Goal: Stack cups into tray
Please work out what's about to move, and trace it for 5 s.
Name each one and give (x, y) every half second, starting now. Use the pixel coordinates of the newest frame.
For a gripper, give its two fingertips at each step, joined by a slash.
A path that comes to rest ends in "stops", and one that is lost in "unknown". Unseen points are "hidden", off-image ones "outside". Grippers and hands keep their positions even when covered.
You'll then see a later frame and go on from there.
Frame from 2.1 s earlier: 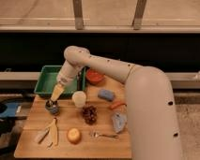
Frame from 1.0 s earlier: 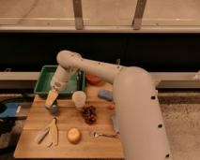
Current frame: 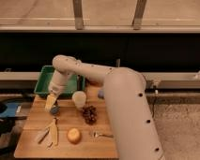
small blue cup with shiny interior: (52, 107) (53, 108) (53, 108) (52, 108) (50, 110) (49, 106) (51, 97) (60, 93) (69, 90) (76, 89) (79, 91)
robot's right gripper: (49, 110)/(54, 100) (48, 113)/(52, 104) (47, 116)/(52, 106) (48, 114)/(50, 110) (48, 112)/(49, 111) (48, 107)/(49, 107) (50, 99)/(50, 98) (60, 89)/(61, 88) (70, 87)/(71, 86) (75, 90)/(76, 89) (77, 91)/(77, 90)

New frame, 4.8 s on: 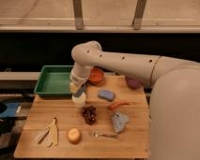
small blue cup with shiny interior: (79, 90) (79, 92) (79, 93) (80, 94) (78, 95) (78, 100) stops
robot's right gripper: (76, 91)/(77, 90) (76, 92)/(77, 91) (77, 93)/(77, 92) (77, 95)/(80, 92) (71, 100)/(81, 89) (70, 101)/(82, 88) (70, 98)/(82, 84) (75, 98)/(88, 85) (75, 102)/(88, 89) (75, 100)/(89, 88) (75, 100)/(90, 88)

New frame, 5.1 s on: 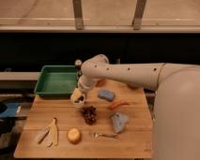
small blue cup with shiny interior: (78, 100) (78, 101) (78, 100) (78, 100) (78, 101) (77, 101) (75, 97) (72, 92) (69, 85) (65, 79) (64, 77)
white plastic cup: (78, 100) (78, 101) (78, 100) (78, 100) (78, 102) (77, 102) (75, 98) (72, 92) (69, 86) (65, 80) (64, 78)
robot's right gripper: (75, 99)/(90, 88) (75, 100)/(90, 89) (79, 98)/(94, 89) (80, 99)/(95, 91) (81, 101)/(89, 96) (83, 100)/(86, 98) (80, 96)/(84, 94) (78, 91)/(82, 89) (76, 84)/(79, 82) (69, 77)/(73, 75) (69, 75)/(72, 73)

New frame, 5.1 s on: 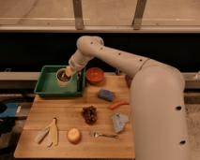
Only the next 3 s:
small blue cup with shiny interior: (64, 77) (65, 78) (67, 79) (66, 80) (65, 82) (63, 83) (62, 83)
white plastic cup: (64, 78) (65, 79) (67, 80) (66, 81) (65, 82) (64, 83) (63, 83)
robot's right gripper: (69, 75)/(72, 73) (70, 77)/(74, 76) (72, 78)/(75, 76) (71, 78)/(74, 77) (70, 80)/(73, 79) (67, 82)/(72, 80) (63, 83)/(74, 78)

